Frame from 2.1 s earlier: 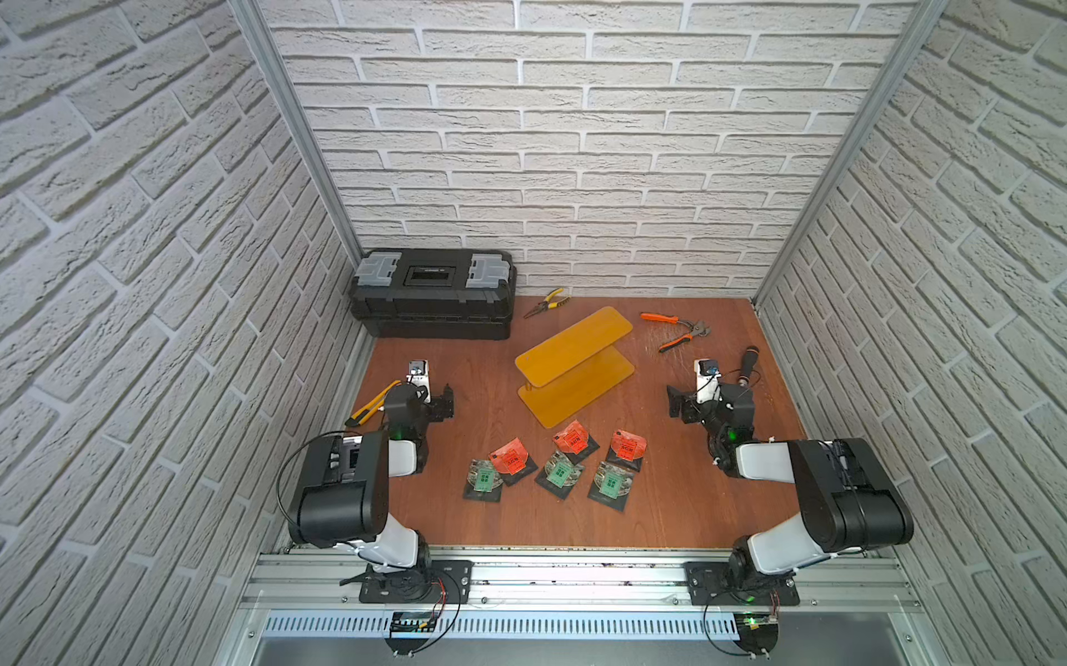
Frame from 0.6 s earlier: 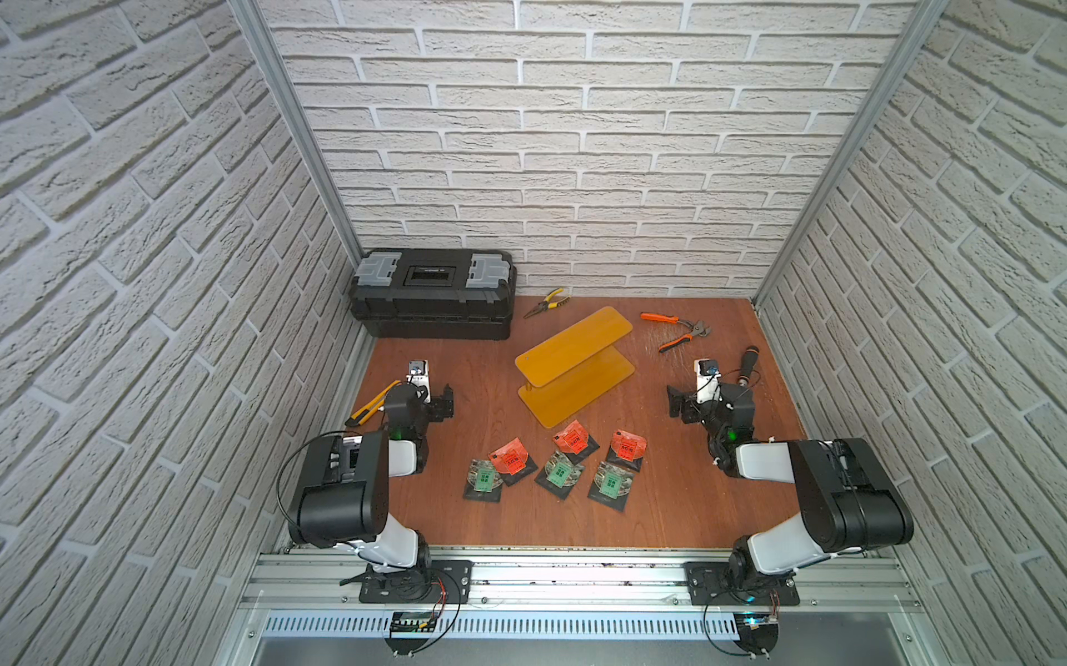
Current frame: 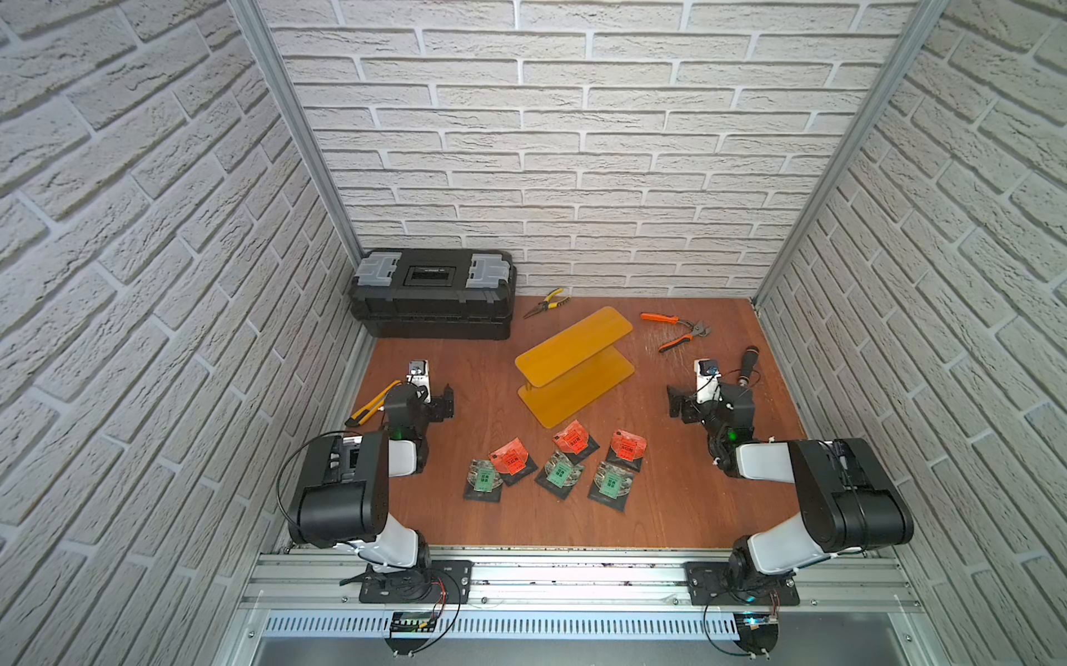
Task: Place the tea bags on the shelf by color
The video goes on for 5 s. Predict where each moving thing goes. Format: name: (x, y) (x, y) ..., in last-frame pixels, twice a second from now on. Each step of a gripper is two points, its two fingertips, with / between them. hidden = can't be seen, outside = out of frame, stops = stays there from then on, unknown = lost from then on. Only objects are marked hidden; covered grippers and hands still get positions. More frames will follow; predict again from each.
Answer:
robot's left gripper: (409, 386)/(448, 387) (391, 371)/(436, 363) (408, 408)/(445, 388) (460, 435)/(496, 425) (488, 446)/(525, 441) (515, 444)/(552, 443) (530, 440)/(563, 440) (562, 436)/(590, 438) (583, 437)/(605, 439) (596, 443)/(614, 445) (602, 447)/(618, 448)
robot's right gripper: (669, 387)/(706, 382) (683, 359)/(722, 361) (654, 398)/(687, 404) (630, 436)/(658, 440) (628, 447)/(655, 453) (631, 454)/(653, 460) (623, 445)/(644, 451) (621, 445)/(638, 450) stops

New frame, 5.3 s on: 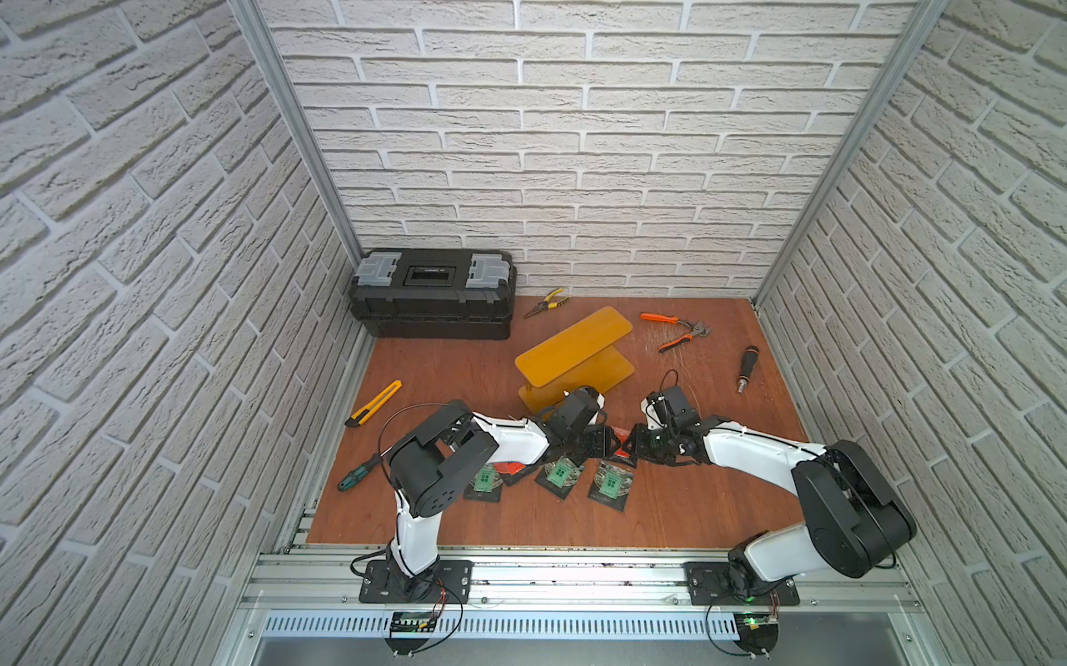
red tea bag: (625, 446) (624, 445) (624, 443) (625, 431) (617, 410) (611, 392) (610, 389) (609, 388) (609, 386) (610, 390) (605, 397)
robot's left gripper: (606, 446)/(622, 447) (610, 446)/(622, 446) (616, 443)/(619, 443) (618, 436)/(620, 436) (608, 410)/(610, 410) (601, 394)/(602, 394) (600, 393)/(602, 392) (599, 392)/(600, 391) (599, 392)/(600, 391) (596, 392)/(601, 389) (575, 412)/(591, 403)
robot's right gripper: (624, 448)/(635, 451) (624, 448)/(635, 451) (624, 448)/(636, 451) (629, 441)/(645, 446) (642, 421)/(659, 432) (643, 410)/(650, 425) (632, 400)/(637, 410) (627, 395)/(630, 403) (627, 396)/(628, 399) (627, 395)/(627, 396) (627, 404)/(627, 404)

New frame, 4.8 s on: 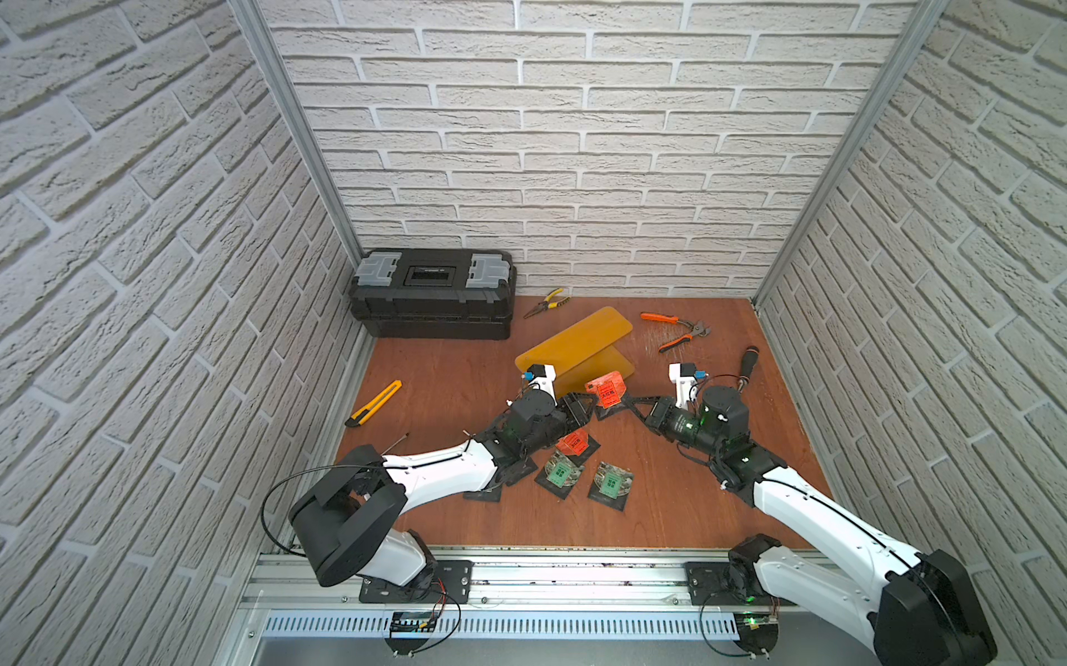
red tea bag: (610, 393) (598, 402) (585, 411) (569, 406) (560, 404) stops
robot's left gripper: (585, 404)/(596, 397) (555, 419)/(579, 406) (519, 430)/(552, 415) (498, 439)/(532, 423) (492, 440)/(526, 424) stops
robot's right gripper: (627, 401)/(627, 401) (622, 409)/(622, 410) (601, 415)/(602, 415) (583, 407)/(584, 407) (572, 406)/(573, 406) (567, 402)/(568, 402) (567, 400)/(569, 401) (567, 398)/(572, 402) (567, 398)/(575, 404) stops

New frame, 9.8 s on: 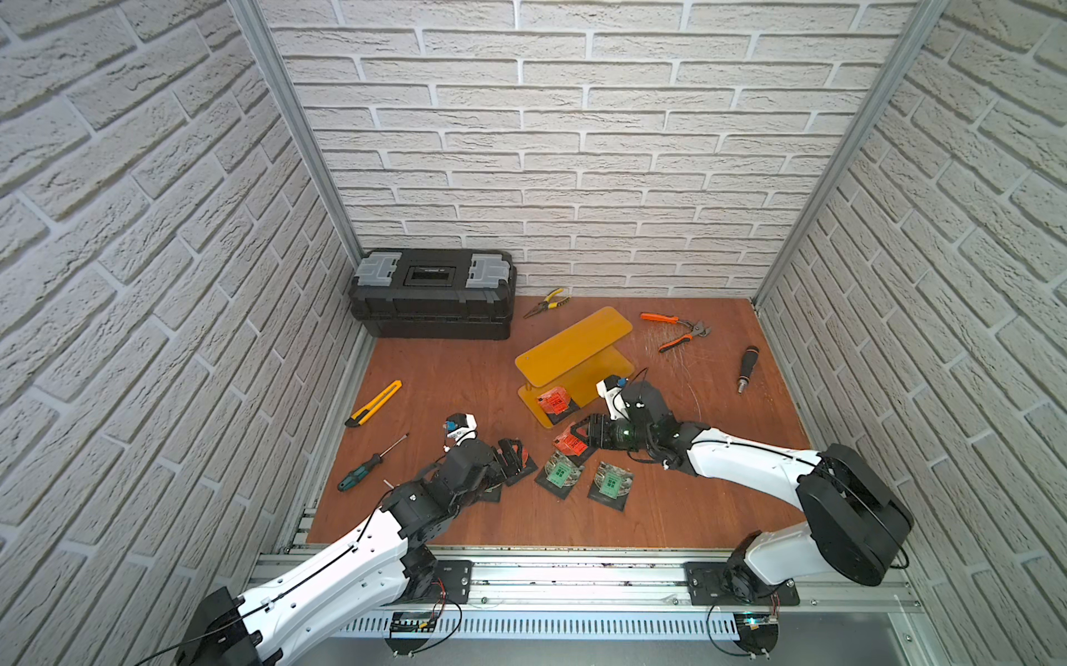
red tea bag: (514, 461) (514, 461) (514, 461) (514, 461) (514, 461) (514, 461) (515, 460) (515, 460) (515, 457) (521, 454) (540, 447)
robot's right gripper: (571, 431)/(586, 432) (552, 455)/(567, 457) (546, 459)/(560, 463) (536, 467)/(549, 472) (532, 469)/(544, 476) (528, 466)/(538, 472) (529, 467)/(538, 472) (527, 463)/(532, 467) (527, 461)/(530, 464) (526, 459)/(527, 460) (527, 453)/(528, 453)

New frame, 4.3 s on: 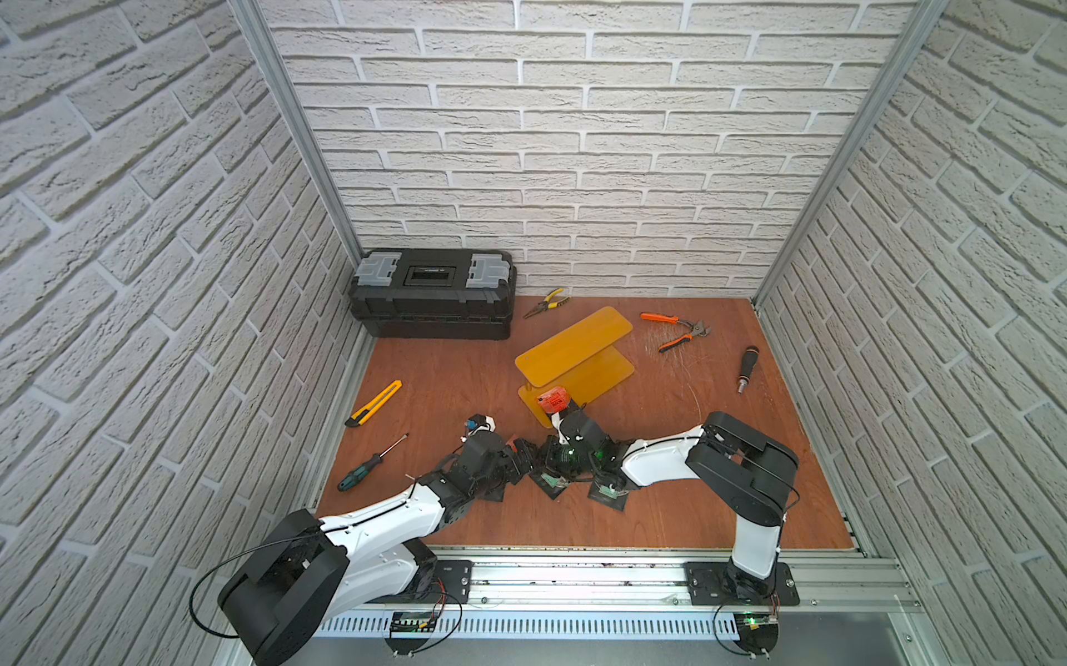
red tea bag: (515, 456) (533, 450) (552, 443) (570, 436) (600, 426) (610, 413) (604, 399) (598, 392) (593, 384) stops
robot's left gripper: (505, 465)/(536, 449) (486, 452)/(518, 436) (477, 452)/(512, 438) stops
robot's right gripper: (527, 460)/(528, 461) (525, 457)/(526, 457) (540, 446)/(540, 446) (582, 436)/(582, 436) (613, 428)/(614, 428) (624, 414)/(625, 414) (618, 397)/(618, 398) (612, 391)/(612, 391) (606, 385)/(606, 385) (598, 383)/(598, 384) (595, 381)/(599, 385)

